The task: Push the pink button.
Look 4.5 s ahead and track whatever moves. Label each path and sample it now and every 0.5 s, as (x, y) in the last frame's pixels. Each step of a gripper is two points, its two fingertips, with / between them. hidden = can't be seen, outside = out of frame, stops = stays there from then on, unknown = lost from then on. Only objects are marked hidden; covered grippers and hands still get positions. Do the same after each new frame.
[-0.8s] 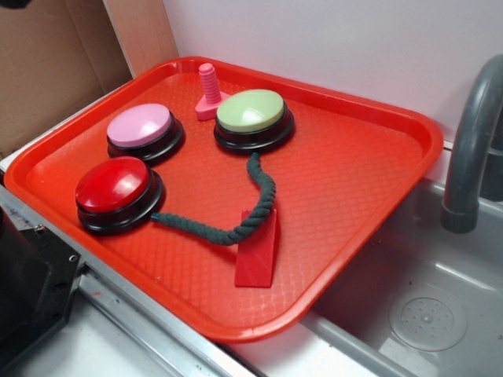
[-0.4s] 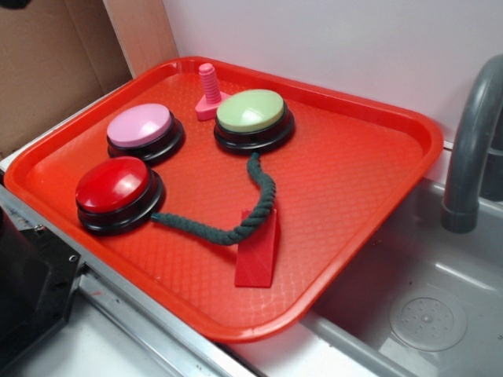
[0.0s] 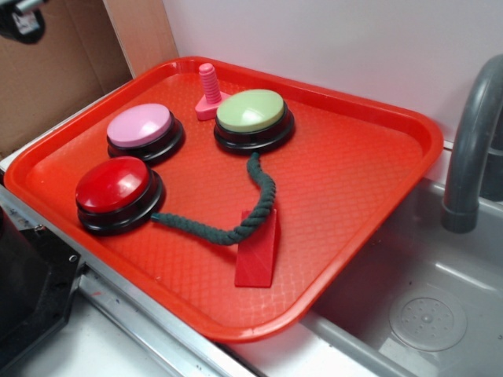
robot's right gripper: (3, 28)/(38, 42) (25, 57)/(56, 73) (39, 58)/(70, 75) (94, 64)/(129, 86) (107, 87)/(147, 99) (134, 110)/(175, 120) (138, 113)/(179, 121) (133, 89)/(168, 102) (122, 62)/(159, 76) (124, 48)/(160, 63)

